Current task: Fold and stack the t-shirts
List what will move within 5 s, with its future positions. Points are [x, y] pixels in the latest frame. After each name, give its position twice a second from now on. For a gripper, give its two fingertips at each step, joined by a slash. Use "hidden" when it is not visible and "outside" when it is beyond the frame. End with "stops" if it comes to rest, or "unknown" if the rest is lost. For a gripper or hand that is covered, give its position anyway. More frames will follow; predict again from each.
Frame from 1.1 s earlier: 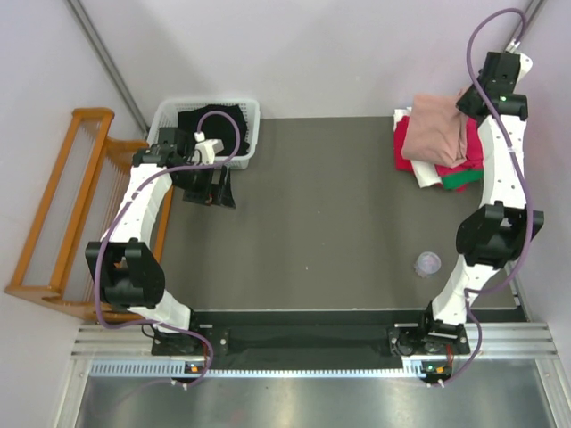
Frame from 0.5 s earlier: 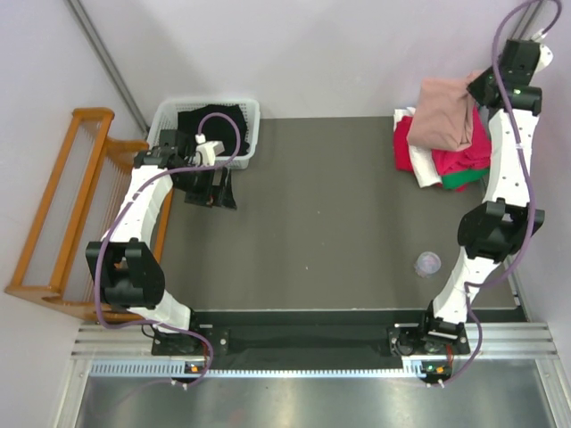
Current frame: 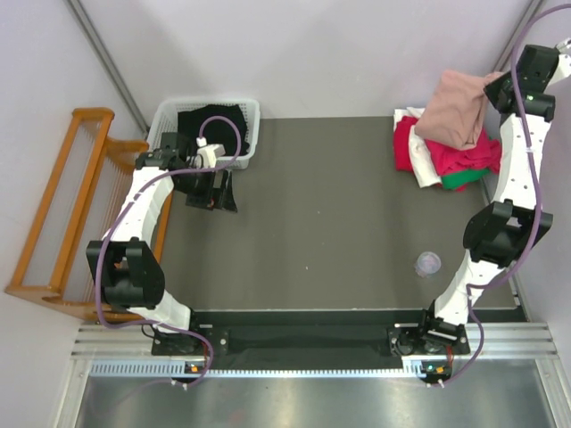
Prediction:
pink t-shirt: [455, 110] [453, 128] [455, 131] [457, 135] [462, 138] [462, 144] stops
robot's right gripper: [491, 90]/[492, 91] [498, 125]/[498, 126] [490, 127]/[512, 147] [485, 91]/[511, 114] [420, 120]/[447, 135] [415, 124]/[441, 139] [397, 151]/[420, 167] [424, 98]/[448, 115] [432, 100]/[455, 117] [426, 108]/[449, 123] [424, 114]/[448, 128]

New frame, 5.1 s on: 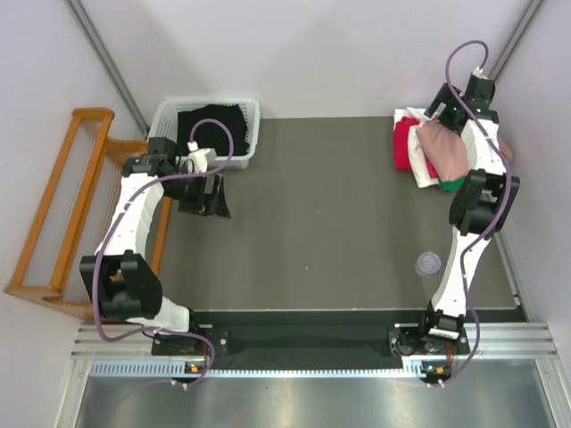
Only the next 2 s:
robot's left gripper: [208, 214]/[230, 216] [208, 215]/[230, 217] [208, 211]/[230, 213] [198, 187]/[222, 188] [198, 187]/[223, 187]
robot's right gripper: [424, 115]/[448, 129] [426, 115]/[450, 128] [432, 69]/[458, 84] [367, 130]/[398, 132] [348, 174]/[377, 173]

